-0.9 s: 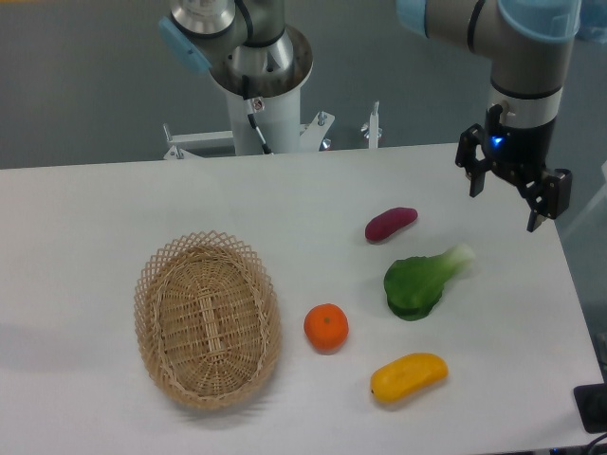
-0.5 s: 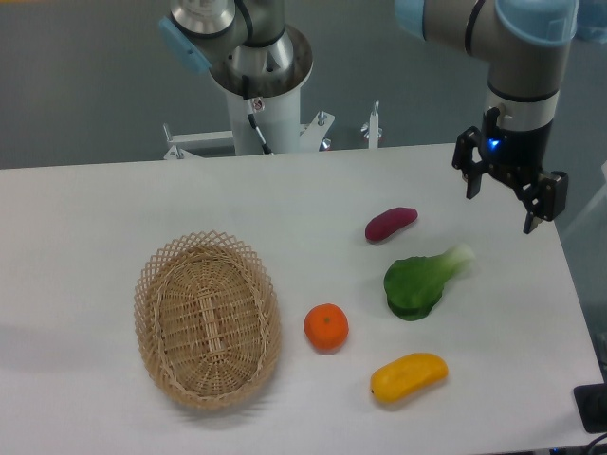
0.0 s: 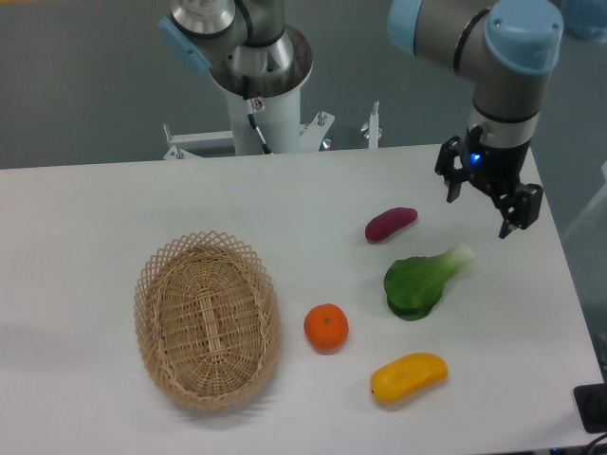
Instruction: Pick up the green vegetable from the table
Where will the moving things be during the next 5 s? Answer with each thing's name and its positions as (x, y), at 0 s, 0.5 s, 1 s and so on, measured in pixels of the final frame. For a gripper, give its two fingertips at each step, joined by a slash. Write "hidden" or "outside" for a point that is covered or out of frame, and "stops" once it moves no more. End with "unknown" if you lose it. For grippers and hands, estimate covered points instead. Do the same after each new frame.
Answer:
gripper: (504, 233)/(455, 201) (486, 238)/(446, 204) (490, 258)/(454, 224) (483, 262)/(446, 231) (471, 266)/(435, 237) (471, 268)/(434, 240) (468, 269)/(432, 244) (464, 267)/(441, 251) (462, 265)/(445, 253) (464, 264)/(448, 253) (473, 250)/(457, 241)

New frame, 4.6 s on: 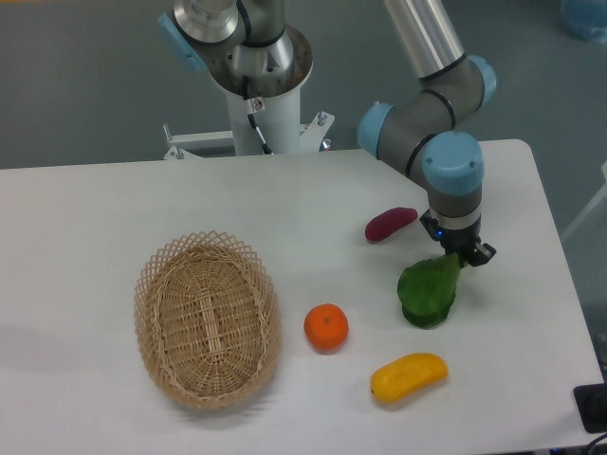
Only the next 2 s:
green bok choy: (431, 287) (420, 284) (410, 280) (400, 277) (397, 277)
gripper: (465, 263)/(450, 253) (465, 248)/(449, 238) (438, 256)/(416, 249) (429, 256)/(404, 250) (427, 257)/(401, 251)

